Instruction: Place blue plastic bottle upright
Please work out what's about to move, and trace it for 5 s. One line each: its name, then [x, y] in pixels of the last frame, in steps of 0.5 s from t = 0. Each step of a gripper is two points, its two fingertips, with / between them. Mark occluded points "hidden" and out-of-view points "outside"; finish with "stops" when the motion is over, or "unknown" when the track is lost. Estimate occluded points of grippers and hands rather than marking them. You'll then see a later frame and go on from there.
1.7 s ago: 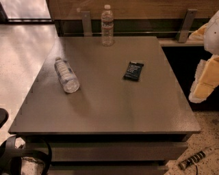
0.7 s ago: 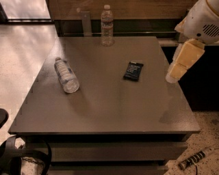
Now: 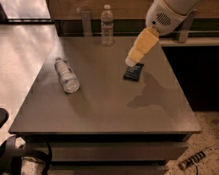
robot gripper with yellow fingers: [129, 65]/[148, 27] [98, 58]/[125, 26] [85, 56]/[117, 27] [78, 55]/[115, 29] [68, 55]/[110, 33] [58, 55]/[104, 37] [48, 59]/[94, 44] [38, 64]/[86, 51] [37, 70]/[86, 56] [39, 74]/[89, 61] [43, 77]/[92, 62]

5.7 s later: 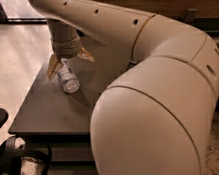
clear plastic bottle with blue and white label: [67, 75] [67, 75] [67, 75] [67, 75] [68, 74] [69, 73] [69, 73] [69, 69] [68, 57] [66, 44] [62, 38]
robot gripper with yellow fingers: [50, 80]/[94, 61] [47, 76]/[93, 61] [45, 76]/[90, 62] [45, 79]/[90, 65] [52, 80]/[85, 69] [60, 81]/[80, 72] [61, 81]/[79, 72] [61, 77]/[80, 69] [61, 66]/[78, 57] [58, 54]/[73, 45] [55, 50]/[66, 39]

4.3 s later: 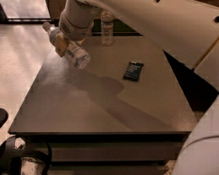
clear plastic bottle with blue and white label: [67, 46] [63, 40] [59, 42] [54, 47] [52, 49] [51, 49] [52, 50] [54, 53] [56, 56] [59, 59] [60, 61]
robot gripper with yellow fingers: [60, 56]/[75, 47] [56, 51]/[68, 41] [52, 53]/[63, 41] [48, 59]/[59, 45] [46, 61]/[57, 47] [45, 61]/[56, 47] [45, 62]/[56, 48] [46, 63]/[58, 50] [48, 66]/[60, 53] [50, 68]/[62, 56] [51, 71]/[64, 58]

